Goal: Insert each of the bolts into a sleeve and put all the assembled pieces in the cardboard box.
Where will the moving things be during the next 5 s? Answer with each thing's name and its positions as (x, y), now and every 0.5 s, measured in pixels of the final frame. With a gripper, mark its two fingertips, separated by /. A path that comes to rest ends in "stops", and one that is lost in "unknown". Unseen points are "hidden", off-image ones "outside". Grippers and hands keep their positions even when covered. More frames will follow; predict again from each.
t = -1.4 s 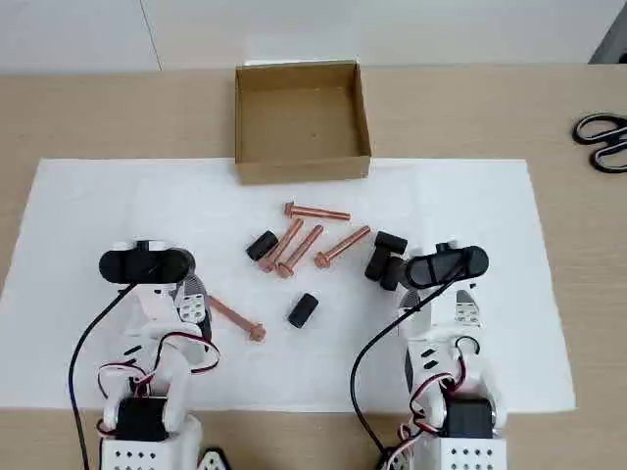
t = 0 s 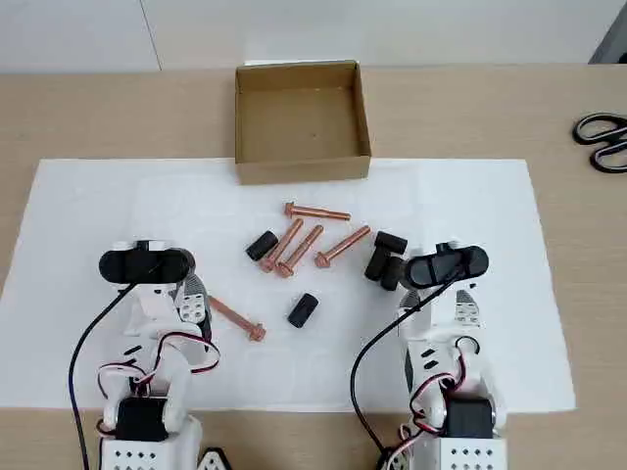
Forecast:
black sleeve: (377, 263) (377, 263) (377, 263) (377, 263) (377, 263) (377, 263) (377, 263) (377, 263) (377, 263) (383, 268) (390, 274)
left gripper: (178, 252)/(185, 252) (177, 250)/(184, 250) (175, 248)/(182, 248) (167, 253)/(173, 253) (161, 251)/(168, 251) (165, 244)/(173, 244) (170, 252)/(177, 252) (170, 254)/(178, 254) (170, 254)/(178, 254) (170, 254)/(178, 254) (188, 255)/(196, 256)
right gripper: (413, 252)/(421, 250) (413, 252)/(421, 250) (413, 252)/(421, 250) (425, 260)/(435, 257) (434, 266)/(461, 263) (419, 252)/(464, 247) (388, 225)/(430, 213) (380, 233)/(415, 212) (381, 247)/(405, 219) (386, 253)/(402, 223) (391, 255)/(403, 229)

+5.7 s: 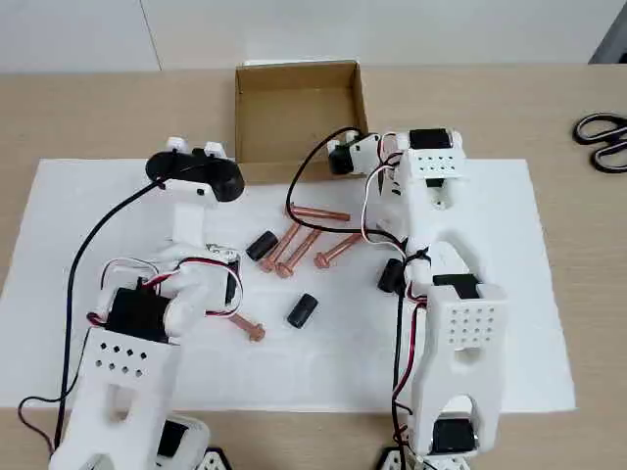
black sleeve: (400, 244) (396, 236) hidden (388, 193) (438, 213) (432, 232) (426, 250) (429, 260) (444, 258) (460, 257) (466, 257)
left gripper: (216, 259)/(223, 261) (216, 259)/(223, 261) (216, 259)/(223, 261) (216, 253)/(223, 255) (217, 262)/(224, 264) (206, 264)/(210, 273) (195, 265)/(196, 282) (196, 272)/(192, 293) (215, 286)/(206, 309) (233, 300)/(219, 325) (242, 308)/(226, 334)
right gripper: (396, 255)/(405, 233) (391, 246)/(401, 225) (381, 187)/(402, 175) (376, 198)/(400, 187) (423, 210)/(451, 207) (418, 228)/(444, 225) (413, 246)/(438, 244) (416, 257)/(440, 254) (431, 255)/(456, 254) (446, 252)/(472, 254) (453, 252)/(478, 254)

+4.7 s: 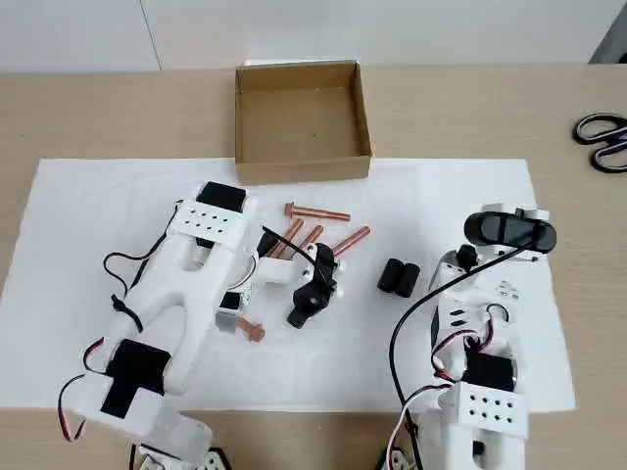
black sleeve: (466, 257) (466, 257) (466, 257) (466, 257) (462, 256) (455, 255) (449, 255) (405, 237) (373, 216) (357, 211) (345, 211)
copper bolt: (236, 318) (236, 318) (236, 318) (236, 318) (242, 305) (252, 284) (263, 262) (250, 215) (237, 179) (225, 189) (243, 196)
left gripper: (241, 305)/(224, 331) (242, 309)/(227, 335) (243, 313)/(229, 337) (242, 314)/(231, 330) (246, 301)/(238, 313) (255, 278)/(247, 291) (265, 255)/(256, 268) (245, 208)/(254, 218) (225, 177)/(250, 182) (208, 183)/(238, 181) (222, 186)/(257, 183)
right gripper: (453, 252)/(478, 254) (453, 252)/(478, 254) (453, 252)/(478, 254) (453, 252)/(478, 254) (449, 251)/(474, 253) (442, 251)/(467, 251) (435, 251)/(460, 250) (393, 237)/(416, 230) (359, 211)/(382, 201) (342, 206)/(366, 195) (330, 207)/(354, 194)

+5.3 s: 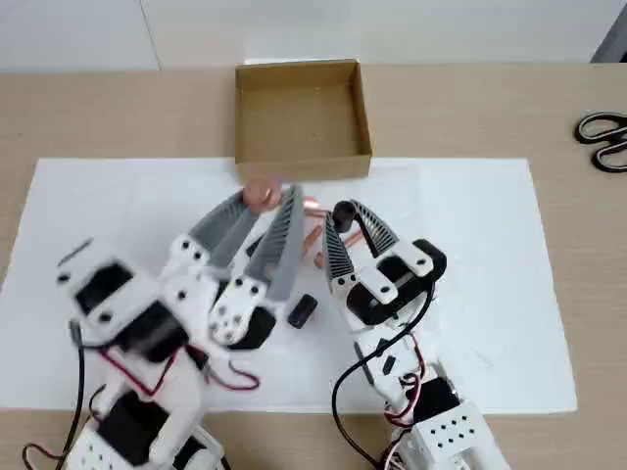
copper bolt: (280, 199) (333, 161) (338, 171) (323, 189) (324, 186) (333, 193) (336, 198) (336, 209) (344, 212) (340, 213) (349, 208)
left gripper: (258, 185)/(296, 185) (322, 150)/(353, 153) (327, 163)/(357, 167) (312, 179)/(343, 182) (312, 170)/(342, 175) (321, 179)/(352, 182) (324, 183)/(354, 188) (326, 192)/(354, 199) (323, 203)/(363, 226) (278, 182)/(327, 204) (205, 193)/(215, 195)

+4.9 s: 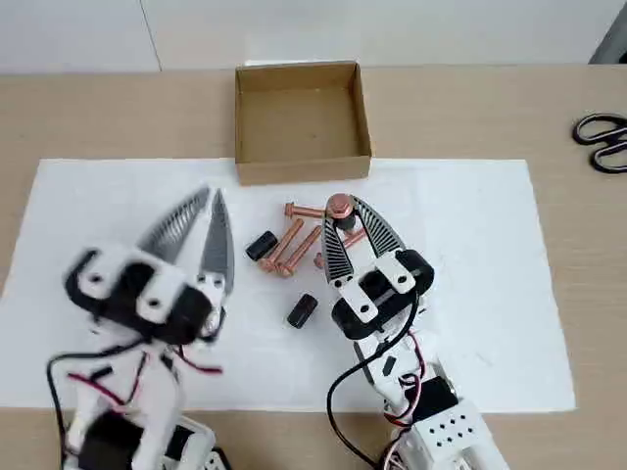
black sleeve: (343, 215) (379, 188) hidden hidden hidden hidden hidden hidden hidden hidden hidden
copper bolt: (342, 213) (379, 185) hidden hidden hidden hidden hidden hidden hidden hidden hidden
left gripper: (209, 186)/(219, 188) (191, 220)/(198, 221) (193, 215)/(199, 216) stops
right gripper: (325, 211)/(352, 196) (364, 187)/(389, 175) (363, 144)/(386, 133) (337, 118)/(358, 108) (319, 118)/(339, 107) (319, 123)/(339, 112) (317, 121)/(342, 104) (315, 96)/(350, 72) (314, 45)/(360, 21) (348, 30)/(407, 1) (405, 39)/(478, 2)

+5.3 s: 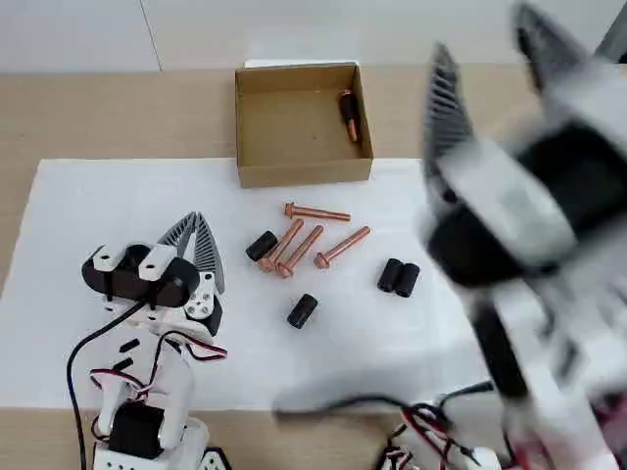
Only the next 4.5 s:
right gripper: (440, 44)/(520, 3) (376, 58)/(458, 21) (366, 59)/(442, 38) (349, 131)/(411, 111) (354, 190)/(409, 177) (357, 237)/(407, 223) (363, 262)/(411, 250) (377, 268)/(421, 263) (391, 275)/(431, 276) (396, 274)/(430, 278)

